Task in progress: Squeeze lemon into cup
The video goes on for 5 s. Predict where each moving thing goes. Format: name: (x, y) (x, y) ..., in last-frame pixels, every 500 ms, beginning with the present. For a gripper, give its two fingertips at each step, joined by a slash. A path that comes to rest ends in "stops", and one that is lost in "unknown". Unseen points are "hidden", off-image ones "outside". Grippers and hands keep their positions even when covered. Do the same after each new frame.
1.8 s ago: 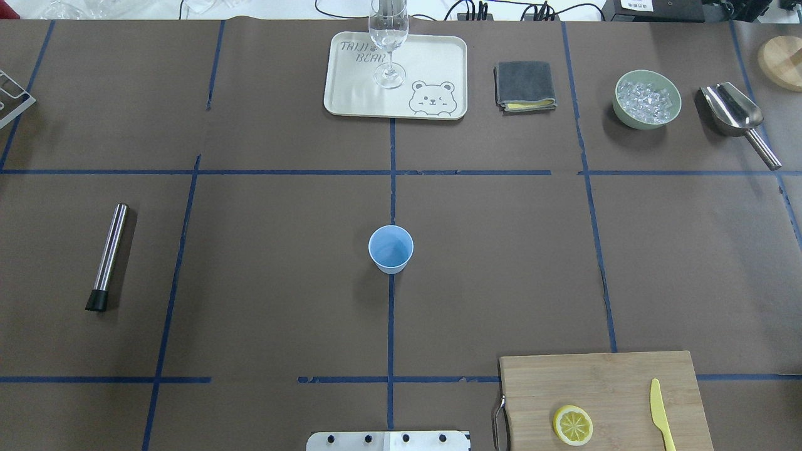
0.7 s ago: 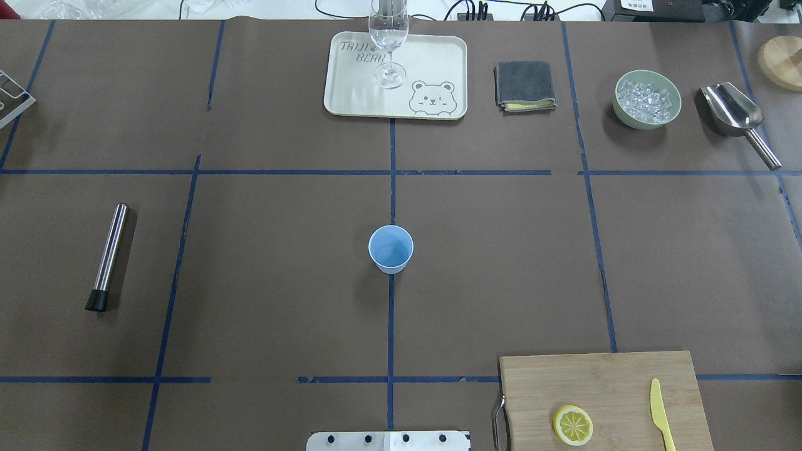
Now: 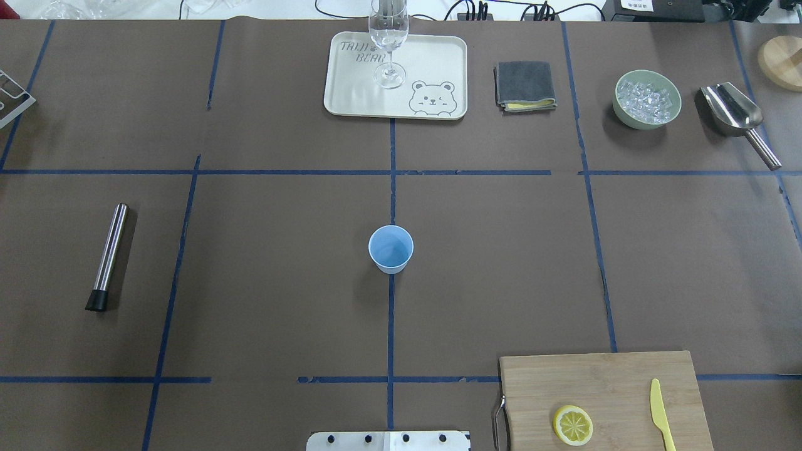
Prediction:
robot's right gripper: outside outside outside outside (703, 280)/(754, 279) (602, 347)/(656, 342) (563, 396)/(617, 391) (552, 406)/(605, 406) (550, 420)/(602, 421) (554, 424)/(605, 424) (556, 424)/(605, 424)

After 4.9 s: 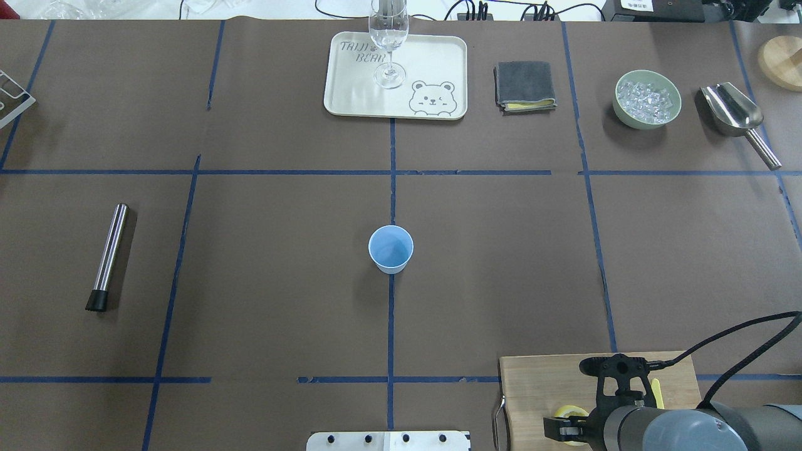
lemon slice: (574, 426) (574, 426) (574, 426) (574, 426) (574, 425) (575, 423) (575, 420) (573, 401) (532, 358) (474, 305) (417, 253)
robot's right gripper: (556, 424)/(605, 424) (556, 425)/(603, 425) (558, 425)/(597, 425) (558, 425)/(594, 426) (562, 425)/(587, 425) (565, 423)/(587, 423) (565, 422)/(589, 423) (562, 405)/(589, 407) (544, 372)/(571, 377) (468, 312)/(496, 318) (407, 245)/(435, 252)

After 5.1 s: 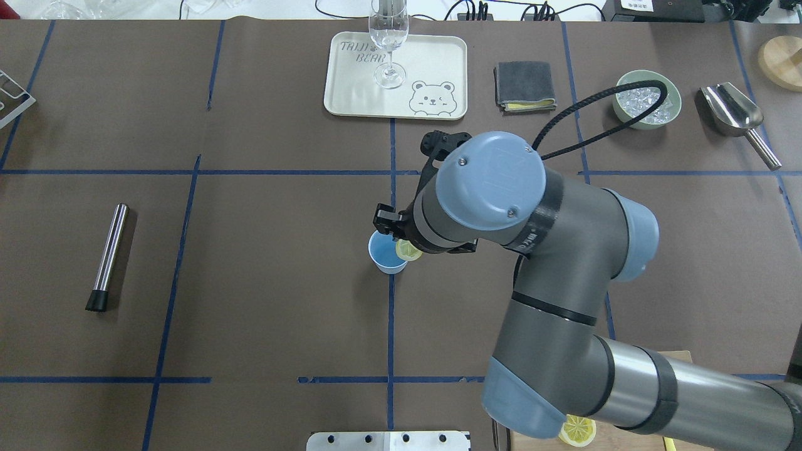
lemon slice: (409, 246) (401, 248) (394, 251) stops
steel muddler with black tip: (108, 258) (108, 258) (108, 258) (108, 258) (108, 258) (108, 258) (108, 258) (108, 258) (108, 255) (133, 239) (227, 200)
robot's left gripper: outside outside outside outside outside outside/(23, 220) (75, 214)/(116, 222) (99, 226)/(136, 234) (113, 229)/(128, 232) (122, 212)/(135, 215) (195, 169)/(210, 169)
robot's right gripper: (399, 239)/(428, 246) (379, 227)/(406, 235) (380, 240)/(411, 249) (375, 244)/(415, 254) (439, 235)/(489, 245) (581, 209)/(632, 207) (668, 207)/(717, 198) (674, 209)/(722, 200) (675, 210)/(723, 201) (676, 210)/(724, 201) (682, 206)/(730, 198)

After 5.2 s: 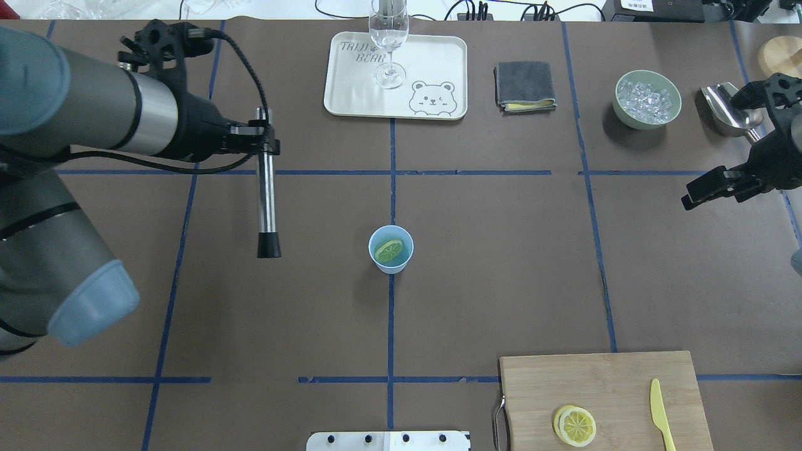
steel muddler with black tip: (267, 184) (363, 166) (387, 124) (389, 163) (388, 194) (391, 210) (399, 210) (406, 210) (380, 197) (339, 178) (271, 174)
robot's left gripper: (258, 151)/(273, 150) (358, 133)/(375, 135) (375, 93)/(394, 97) (379, 139)/(396, 145) (379, 170)/(396, 176) (381, 187)/(397, 192) (382, 195)/(398, 200) (398, 185)/(414, 192) (403, 159)/(421, 169) (352, 145)/(367, 155) (281, 131)/(293, 140)
robot's right gripper: (686, 205)/(735, 197) (698, 206)/(747, 199) (708, 205)/(757, 199) stops

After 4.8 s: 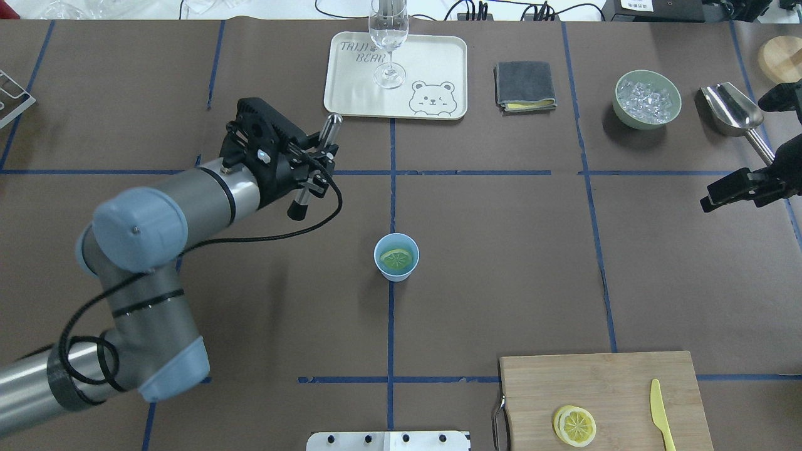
steel muddler with black tip: (315, 167) (212, 185) (124, 203) (92, 219) (94, 228) (109, 245) (119, 254) (124, 260) stops
robot's left gripper: (319, 137)/(332, 147) (219, 139)/(231, 146) (129, 171)/(143, 177) (95, 196)/(109, 198) (93, 202)/(107, 202) (109, 220)/(124, 220) (121, 228)/(135, 229) (127, 235)/(141, 236) (128, 236)/(142, 237) (104, 228)/(148, 232) outside/(44, 166)
robot's right gripper: (706, 207)/(754, 201) (707, 206)/(756, 201) (708, 206)/(757, 201) (710, 208)/(759, 202) (710, 208)/(759, 203) (709, 208)/(759, 202) (709, 208)/(759, 202) (709, 208)/(759, 202) (709, 208)/(758, 202) (710, 207)/(759, 201) (742, 188)/(794, 186)

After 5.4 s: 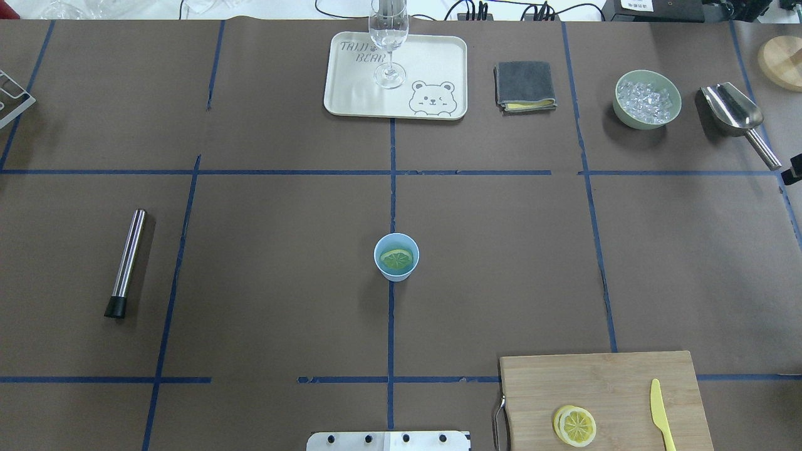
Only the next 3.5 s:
robot's right gripper: (788, 180)/outside outside outside stops

